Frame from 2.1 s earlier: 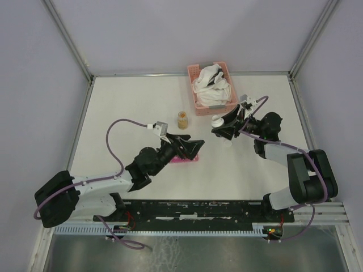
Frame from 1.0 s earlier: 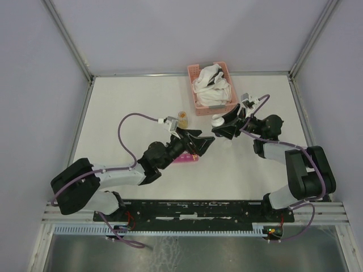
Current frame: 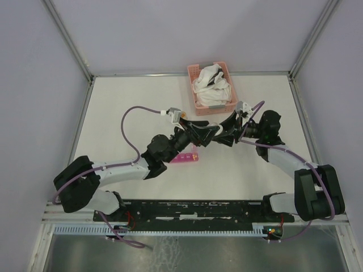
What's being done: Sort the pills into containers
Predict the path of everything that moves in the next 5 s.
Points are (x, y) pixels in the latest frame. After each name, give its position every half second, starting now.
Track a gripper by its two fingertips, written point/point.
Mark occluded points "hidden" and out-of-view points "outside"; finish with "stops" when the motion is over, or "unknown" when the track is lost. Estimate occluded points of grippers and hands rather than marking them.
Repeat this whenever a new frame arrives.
white pill bottle: (216, 130) (217, 131) (218, 133) (218, 133) (218, 134) (218, 136) (218, 142) (219, 148) (219, 150) hidden hidden
robot's left gripper: (209, 122)/(219, 126) (212, 125)/(222, 127) (215, 125)/(223, 127) (215, 126)/(223, 127) (216, 127)/(222, 128) (217, 128)/(223, 130) (215, 131)/(221, 133) (216, 136)/(221, 140) (219, 141)/(225, 145) stops
robot's right gripper: (212, 138)/(213, 128) (212, 138)/(213, 129) (212, 139)/(213, 129) (212, 140)/(213, 130) (212, 141)/(213, 131) (214, 147)/(215, 133) (220, 150)/(220, 134) (234, 149)/(234, 133) (237, 147)/(239, 132) stops

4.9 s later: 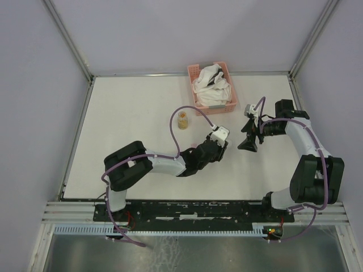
white pill bottle: hidden hidden (218, 152) (218, 152) (218, 152) (218, 152) (218, 152) (218, 153) (219, 154) (213, 155) (208, 158)
robot's left gripper: (220, 143)/(226, 147) (216, 139)/(229, 147) (197, 142)/(212, 153) (192, 151)/(205, 165) (188, 153)/(201, 167) (187, 154)/(200, 168) (187, 154)/(200, 168) (188, 154)/(201, 168) (190, 154)/(203, 168) (197, 150)/(209, 167) (205, 149)/(216, 165)
robot's right gripper: (238, 147)/(241, 131) (238, 148)/(241, 133) (237, 154)/(233, 137) (232, 156)/(226, 138) (223, 158)/(219, 143) (220, 156)/(216, 143) (220, 153)/(217, 143) (220, 154)/(217, 143) (219, 151)/(218, 148) (216, 153)/(214, 147) (212, 155)/(211, 149)

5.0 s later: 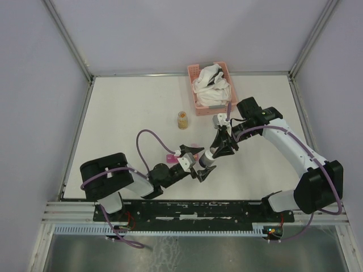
white pill bottle: (208, 158) (206, 159) (206, 159) (206, 160) (206, 161) (203, 162) (201, 164) (200, 164) stops
robot's left gripper: (205, 149)/(216, 165) (210, 149)/(218, 161) (211, 152)/(217, 161) (209, 154)/(215, 163) (208, 157)/(214, 167) (205, 159)/(211, 169) (203, 160)/(209, 170) stops
robot's right gripper: (212, 155)/(210, 149) (212, 156)/(210, 149) (212, 156)/(210, 150) (218, 161)/(212, 144) (231, 154)/(225, 136) (237, 156)/(231, 139) (237, 155)/(230, 139) (231, 151)/(226, 138) (230, 149)/(227, 140) (229, 148)/(226, 142) (224, 146)/(222, 139)

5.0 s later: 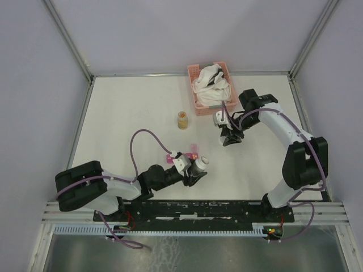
white pill bottle: (199, 165) (201, 165) (205, 163) (207, 164) (208, 164) (207, 164) (206, 162) (201, 158) (197, 152) stops
white bottle cap: (223, 140) (218, 145) (215, 152) (214, 157) (214, 159) (213, 159) (211, 157) (204, 151) (200, 144) stops
robot's left gripper: (201, 162)/(207, 172) (205, 159)/(211, 170) (209, 157)/(214, 168) (210, 158)/(215, 169) (211, 159)/(216, 171) (210, 159)/(215, 171) (210, 158)/(215, 169) (204, 151)/(211, 161) (196, 141)/(205, 148) (198, 137)/(208, 143) (202, 143)/(210, 152)
robot's right gripper: (223, 145)/(221, 137) (218, 151)/(214, 143) (216, 156)/(211, 148) (216, 162)/(211, 154) (215, 163)/(211, 155) (214, 164)/(210, 155) (212, 162)/(208, 153) (206, 155)/(205, 147) (197, 142)/(200, 137) (194, 144)/(202, 136) (201, 141)/(203, 125)

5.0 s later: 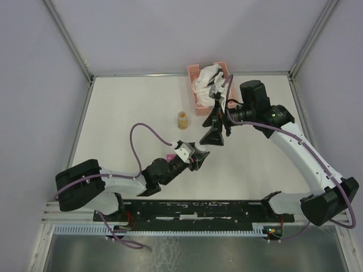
white pill bottle: (199, 152) (200, 160) (200, 164) (201, 166) (200, 164) (196, 157) (197, 156) (198, 155) (200, 165) stops
white bottle cap: (201, 146) (204, 155) (205, 160) (205, 162) (204, 160) (200, 151) (200, 150) (201, 150) (204, 160) stops
robot's left gripper: (201, 143)/(210, 152) (205, 154)/(210, 166) (206, 159)/(210, 171) (206, 160)/(210, 172) (207, 160)/(210, 172) (199, 148)/(206, 158) (195, 138)/(204, 146) (201, 147)/(208, 157) (206, 160)/(209, 172) (208, 162)/(211, 174) (208, 162)/(211, 174)
robot's right gripper: (200, 141)/(203, 125) (219, 165)/(204, 144) (215, 170)/(202, 153) (212, 170)/(201, 157) (208, 166)/(202, 157) (200, 153)/(200, 145) (188, 144)/(200, 138) (208, 146)/(208, 128) (218, 170)/(204, 149) (212, 170)/(201, 154) (209, 166)/(204, 157)

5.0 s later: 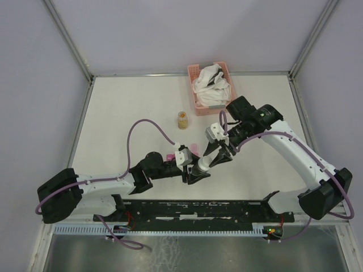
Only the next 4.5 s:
white pill bottle: (201, 167) (198, 154) (199, 148) (201, 155) (202, 163) (204, 167) (203, 161) (201, 157) (200, 153) (199, 152)
white bottle cap: (205, 162) (202, 148) (203, 141) (204, 149) (206, 159) (208, 163) (207, 156) (205, 151) (204, 147) (203, 146)
robot's left gripper: (208, 162)/(211, 174) (201, 147)/(208, 156) (200, 136)/(209, 143) (202, 151)/(208, 160) (208, 161)/(211, 173) (211, 162)/(213, 174) (210, 161)/(213, 172) (204, 151)/(210, 161) (203, 148)/(210, 157) (202, 146)/(209, 155)
robot's right gripper: (209, 165)/(203, 156) (200, 149)/(203, 142) (194, 140)/(206, 135) (210, 140)/(213, 122) (218, 165)/(206, 145) (214, 169)/(205, 156) (210, 164)/(206, 156) (202, 155)/(202, 146) (199, 149)/(201, 143) (198, 147)/(200, 141)

